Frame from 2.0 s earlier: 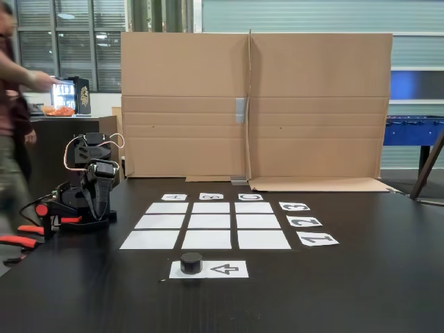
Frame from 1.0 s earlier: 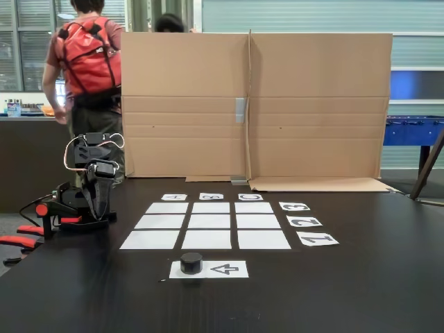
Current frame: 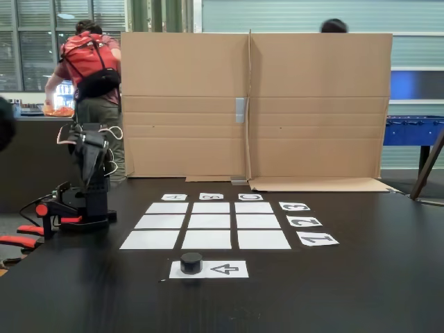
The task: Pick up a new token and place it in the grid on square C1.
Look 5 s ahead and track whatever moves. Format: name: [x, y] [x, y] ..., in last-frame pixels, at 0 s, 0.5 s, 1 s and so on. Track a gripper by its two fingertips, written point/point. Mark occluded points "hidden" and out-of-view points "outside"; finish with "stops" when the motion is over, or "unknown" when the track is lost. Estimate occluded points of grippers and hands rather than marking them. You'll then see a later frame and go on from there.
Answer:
black robot gripper: [84, 190]/[87, 189] [100, 167]/[103, 164] [123, 181]/[132, 173] [146, 203]/[164, 187] [163, 215]/[184, 201] [160, 226]/[181, 221] [159, 235]/[188, 228] [158, 241]/[192, 232] [158, 247]/[196, 237] [170, 255]/[206, 245] [172, 267]/[206, 257]

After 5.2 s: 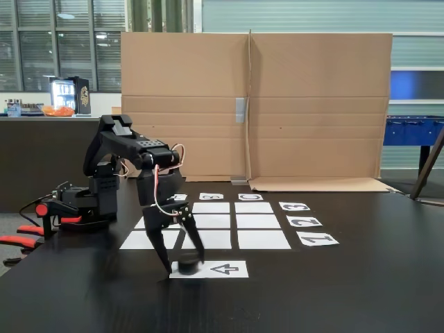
black cylindrical token: [189, 264] [187, 257] [206, 243] [231, 227] [248, 217] [255, 218] [262, 223] [268, 230] stops
black robot gripper: [170, 273]/[203, 263] [173, 264]/[202, 259] [195, 249]/[220, 245] [222, 234]/[243, 228] [241, 225]/[260, 217] [248, 225]/[267, 217] [252, 225]/[277, 210] [255, 201]/[288, 171] [245, 145]/[273, 106] [206, 104]/[230, 59] [158, 78]/[180, 28]

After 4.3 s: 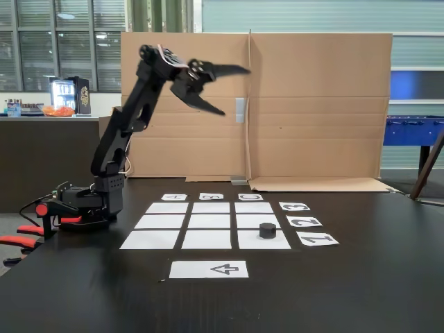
black robot gripper: [225, 114]/[250, 71] [177, 88]/[200, 41] [129, 62]/[149, 10] [101, 62]/[114, 33] [88, 144]/[90, 141] [84, 178]/[87, 177] [83, 205]/[86, 204] [84, 212]/[87, 211] [84, 214]/[87, 213] stops

